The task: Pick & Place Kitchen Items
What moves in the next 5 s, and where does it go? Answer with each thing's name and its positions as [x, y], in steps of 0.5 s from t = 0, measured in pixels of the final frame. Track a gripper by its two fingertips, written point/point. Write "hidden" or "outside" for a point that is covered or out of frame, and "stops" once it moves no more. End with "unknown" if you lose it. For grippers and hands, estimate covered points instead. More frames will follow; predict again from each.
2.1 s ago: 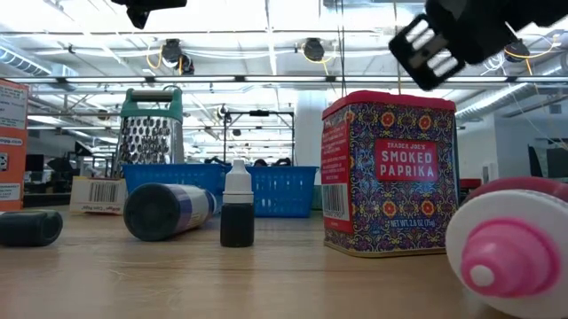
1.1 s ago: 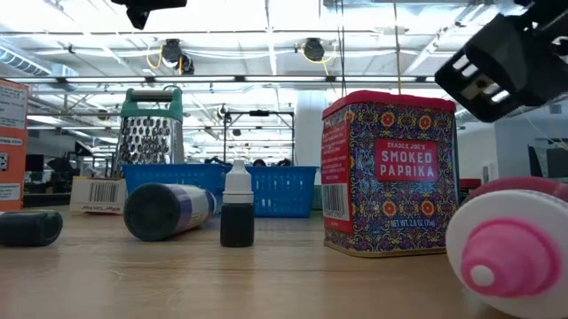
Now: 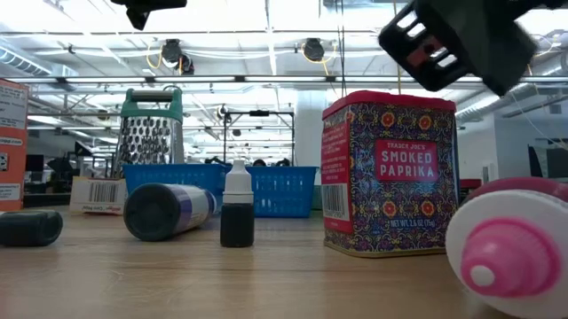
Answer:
smoked paprika tin: [390, 173] [390, 173] [390, 173] [386, 173] [381, 173] [377, 173] [372, 175] [368, 167] [363, 138] [359, 111] [367, 121]
robot's right gripper: outside/[495, 85] outside/[483, 114] [549, 31]/[436, 91] [399, 96]/[360, 109] [393, 99]/[356, 113] [396, 96]/[348, 116] [395, 91]/[347, 111] [398, 134]/[355, 145] [400, 144]/[363, 153] [370, 84]/[350, 97] [366, 81]/[356, 91]

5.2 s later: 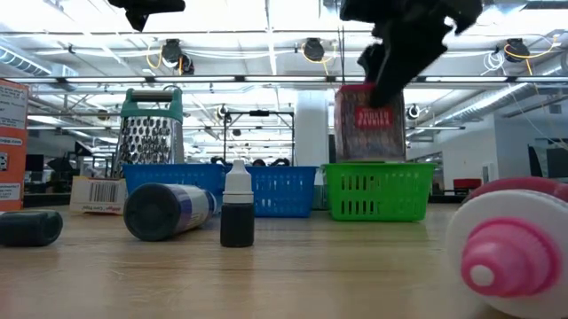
smoked paprika tin: [370, 124] [373, 145] [384, 155] [389, 160] stops
robot's right gripper: [374, 106]/[364, 112] [378, 130]/[368, 134] [379, 130]/[368, 137] [373, 128]/[362, 133] [367, 95]/[359, 104] [371, 116]/[365, 118] [363, 134]/[359, 133] [363, 90]/[358, 96] outside/[399, 36] outside/[444, 14] outside/[470, 29]

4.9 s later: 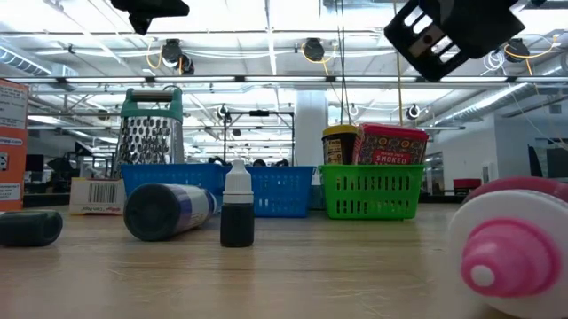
pink-capped squeeze bottle: [517, 245] [517, 245] [517, 245] [517, 245] [500, 242] [460, 235] hidden hidden hidden hidden hidden
robot's left gripper: [189, 13]/[188, 11] [189, 13]/[188, 11] [189, 13]/[188, 12] [189, 13]/[188, 11] [189, 13]/[188, 11] [192, 18]/[191, 17] [197, 18]/[197, 17] outside outside [248, 2]/outside outside
robot's right gripper: outside/[463, 24] outside/[491, 111] outside/[485, 153] outside/[488, 169] outside/[507, 236] outside/[500, 273] [483, 152]/[434, 167] [338, 28]/[330, 39] [302, 14]/[304, 21] outside outside

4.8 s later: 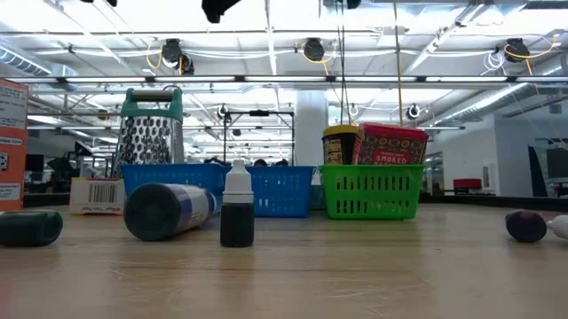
pink-capped squeeze bottle: hidden hidden hidden hidden hidden [281, 46] [277, 88] [273, 129] [270, 164] [270, 170] [271, 169]
robot's left gripper: outside outside outside outside [294, 1]/outside [285, 60]/[287, 56] [273, 123]/[276, 121] [275, 168]/[278, 166] [271, 179]/[274, 178] [271, 180]/[279, 178] [274, 176]/[282, 174]
robot's right gripper: outside outside outside outside [298, 39]/[303, 44] [315, 79]/[321, 79] stops

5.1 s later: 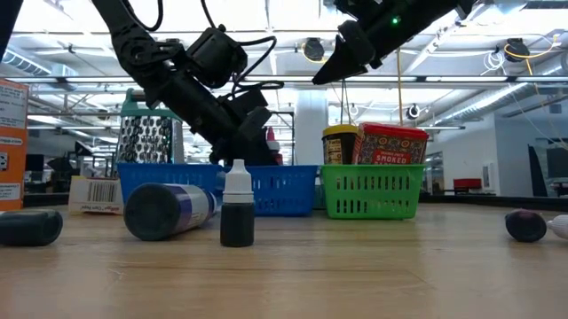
purple-labelled squeeze bottle: [170, 211] [170, 211] [170, 211] [170, 211] [170, 211] [170, 211] [170, 211] [194, 210] [245, 209] [256, 209] [252, 209]
robot's left gripper: [274, 176]/[282, 174] [274, 175]/[283, 173] [273, 160]/[287, 155] [259, 128]/[271, 116] [217, 118]/[234, 91] [164, 125]/[192, 86] [134, 176]/[177, 133] [153, 208]/[201, 170] [204, 194]/[247, 167] [248, 151]/[263, 121] [231, 157]/[198, 158]

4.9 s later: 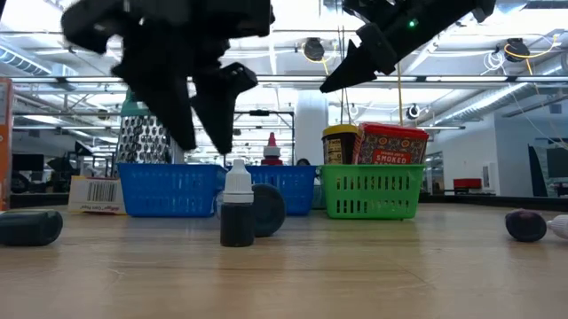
purple-labelled squeeze bottle: [252, 209] [252, 209] [253, 209] [241, 209] [222, 196] [211, 84] [225, 77] [243, 25] [247, 14] stops
robot's left gripper: [227, 154]/[193, 152] [243, 153]/[206, 159] [255, 173]/[210, 183] [245, 232]/[195, 247] [216, 207]/[198, 210] [212, 106]/[199, 105] [228, 94]/[219, 93] [248, 31]/[243, 30] stops
robot's right gripper: [323, 91]/[327, 90] [323, 90]/[327, 90] [323, 90]/[327, 90] [322, 89]/[326, 89] [322, 89]/[326, 89] [310, 59]/[310, 66] [307, 1]/[303, 15] [302, 5]/[302, 15] [292, 1]/[294, 12] [270, 13]/[274, 23] outside/[269, 4]

